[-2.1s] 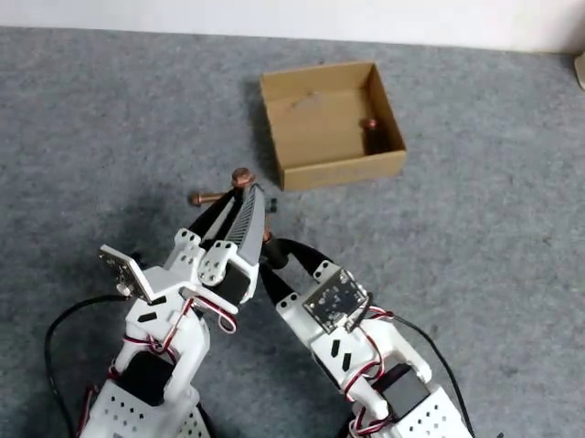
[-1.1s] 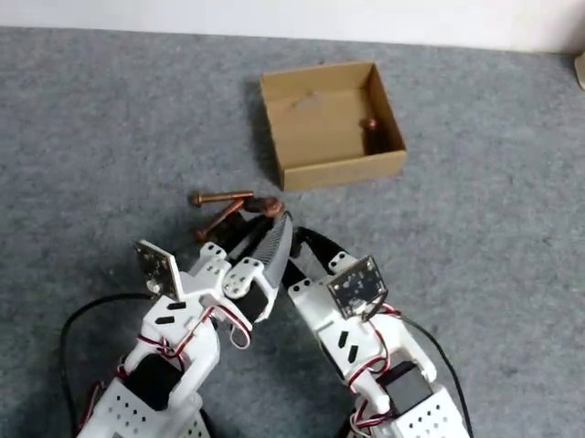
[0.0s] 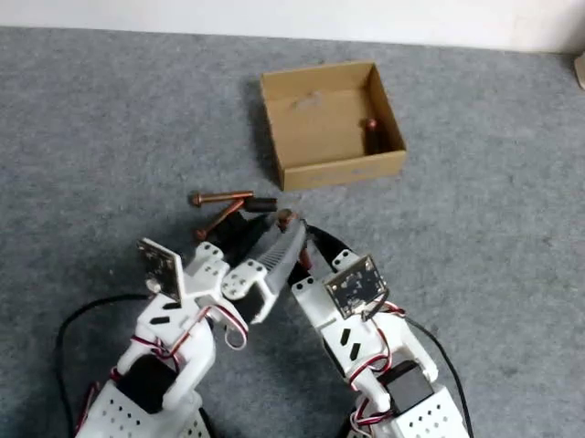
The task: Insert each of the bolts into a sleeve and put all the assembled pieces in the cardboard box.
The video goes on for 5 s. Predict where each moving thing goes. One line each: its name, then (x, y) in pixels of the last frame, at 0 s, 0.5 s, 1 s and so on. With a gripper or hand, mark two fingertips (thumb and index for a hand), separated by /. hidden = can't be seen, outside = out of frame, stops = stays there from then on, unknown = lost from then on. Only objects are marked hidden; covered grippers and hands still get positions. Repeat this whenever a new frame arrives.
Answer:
copper bolt: (296, 240) (304, 236) (318, 221) (349, 149) (348, 122) (352, 138) (346, 141) (339, 141) hidden (341, 140) (341, 140)
black sleeve: (297, 239) (303, 235) (317, 220) (347, 146) (346, 118) (352, 137) (345, 140) (338, 140) hidden (341, 139) (341, 139)
left gripper: (271, 215)/(303, 220) (207, 189)/(215, 185) (215, 189)/(221, 185) (207, 198)/(214, 193) (210, 200)/(218, 195) (210, 200)/(218, 195) (196, 194)/(203, 189) (171, 184)/(179, 178) (155, 182)/(163, 176) (133, 180)/(140, 174) (124, 181)/(131, 174)
right gripper: (286, 247)/(305, 225) (289, 242)/(309, 221) (303, 227)/(323, 208) (335, 154)/(356, 138) (340, 122)/(358, 114) (347, 140)/(369, 133) (348, 125)/(377, 116) (338, 75)/(374, 65) (277, 106)/(315, 89) (223, 214)/(246, 187) (235, 224)/(258, 194)
hand on the right: outside outside outside outside (437, 421)/(448, 395) (456, 415)/(434, 398) (462, 432)/(424, 419) outside outside outside outside

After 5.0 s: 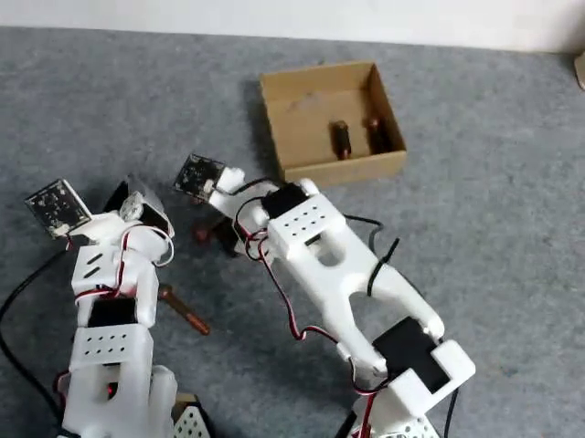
right gripper: (235, 224)/(258, 194) (245, 223)/(262, 195) (244, 214)/(259, 193) (244, 212)/(257, 192) (244, 208)/(257, 189) (244, 205)/(257, 186) (251, 197)/(265, 180) (275, 180)/(296, 168) (249, 196)/(280, 194) (241, 202)/(271, 204) (239, 200)/(266, 203)

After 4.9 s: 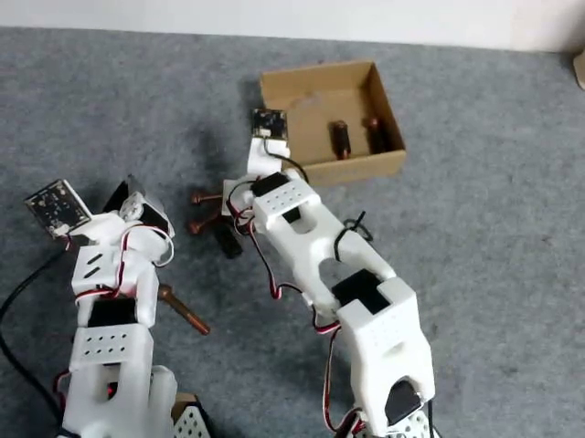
black sleeve: hidden hidden hidden (267, 215) hidden (341, 220) (366, 256) (362, 262) stops
left gripper: (124, 181)/(131, 174) (124, 181)/(131, 174) (124, 181)/(131, 174) (124, 181)/(131, 174) (143, 178)/(150, 173) (163, 181)/(172, 176) (197, 186)/(209, 193) (200, 187)/(213, 204) (205, 187)/(214, 204) (207, 185)/(212, 199) (211, 187)/(217, 196)
right gripper: (239, 200)/(266, 203) (242, 202)/(268, 203) (262, 203)/(284, 206) (258, 210)/(279, 214) (291, 210)/(312, 206) (326, 224)/(355, 211) (353, 257)/(378, 245) (349, 263)/(374, 251) stops

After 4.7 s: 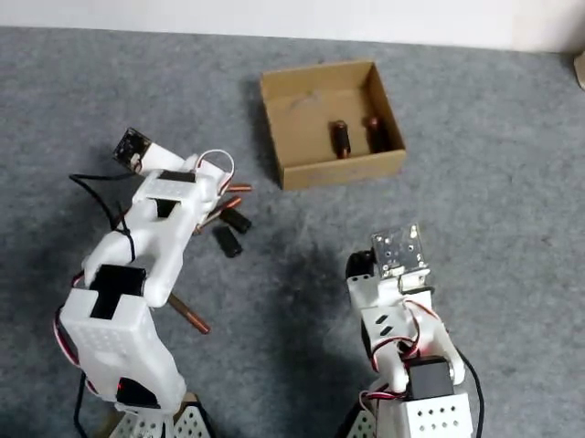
copper bolt: (220, 189) (227, 196) (235, 203) (242, 209) (252, 207) (263, 205) (272, 205) (279, 211) (280, 211) (284, 216) (276, 212)
black sleeve: (360, 263) (360, 263) (360, 263) (357, 262) (341, 258) (326, 254) (310, 252) (296, 257) stops
copper bolt: (216, 215) hidden hidden hidden hidden hidden (198, 231) stops
black sleeve: (236, 220) (236, 225) (236, 230) (236, 235) hidden hidden hidden hidden hidden hidden hidden
left gripper: (207, 183)/(210, 196) (215, 189)/(222, 195) (223, 194)/(234, 194) (231, 198)/(245, 193) (240, 197)/(256, 193) (250, 196)/(267, 193) (258, 196)/(278, 194) (264, 201)/(285, 198) (266, 202)/(287, 200) (270, 207)/(289, 205) (261, 203)/(281, 200)
right gripper: (348, 264)/(372, 252) (348, 264)/(372, 252) (348, 264)/(372, 252) (345, 263)/(369, 250) (330, 256)/(352, 243) (315, 250)/(336, 236) (298, 248)/(318, 231) (282, 258)/(300, 235) (284, 255)/(300, 232) stops

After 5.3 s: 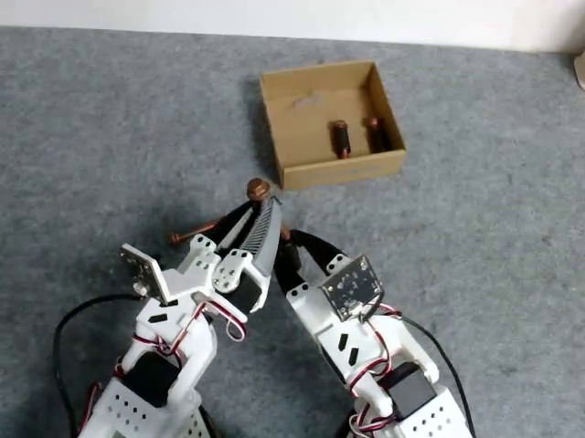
copper bolt: (271, 209) (280, 220) (286, 226) (294, 236) (297, 243) (306, 231) (320, 210) (338, 174) (363, 103) (353, 126) (348, 128)
black sleeve: (290, 255) (294, 253) (295, 249) (295, 242) (296, 243) (305, 233) (320, 213) (338, 177) (364, 99) hidden (346, 123)
left gripper: (255, 200)/(275, 196) (267, 208)/(286, 207) (274, 214)/(292, 214) (273, 216)/(313, 225) (238, 201)/(265, 202) (215, 190)/(227, 183) (211, 188)/(222, 180) stops
right gripper: (276, 255)/(292, 231) (281, 252)/(298, 228) (282, 249)/(301, 224) (283, 243)/(303, 218) (283, 241)/(303, 221) (292, 229)/(314, 212) (307, 209)/(330, 193) (326, 174)/(350, 160) (352, 105)/(375, 98) (350, 124)/(373, 119) (354, 119)/(386, 113)
hand on the right: outside outside outside outside outside outside outside outside (443, 418)/(470, 377) (430, 407)/(451, 369) (432, 424)/(445, 383)

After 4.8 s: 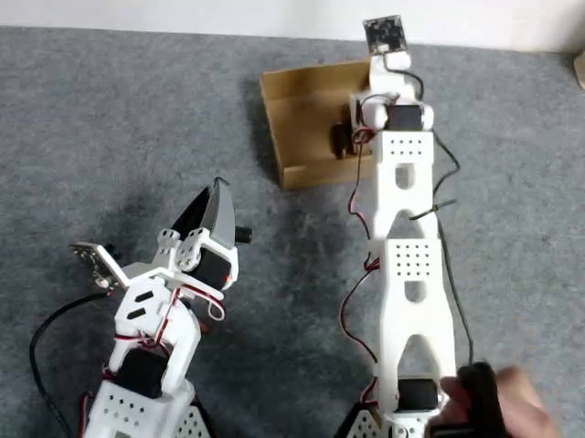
black sleeve: (236, 235) (236, 235) (236, 235) hidden hidden hidden hidden hidden hidden hidden (250, 222)
black sleeve: hidden hidden (220, 249) hidden hidden hidden hidden hidden (198, 257) (204, 266) (204, 266)
left gripper: (208, 186)/(218, 178) (208, 186)/(218, 178) (163, 177)/(172, 170) (144, 209)/(153, 202) (126, 241)/(134, 235) (111, 249)/(118, 244) (98, 249)/(105, 244) (95, 249)/(101, 244) stops
right gripper: (348, 125)/(381, 120) (362, 109)/(393, 104) (384, 64)/(419, 57) (326, 161)/(364, 136) (268, 259)/(309, 215) (229, 270)/(263, 228) (218, 262)/(244, 226) (217, 252)/(237, 224) (218, 241)/(231, 220) (228, 231)/(243, 211) (242, 225)/(259, 209)

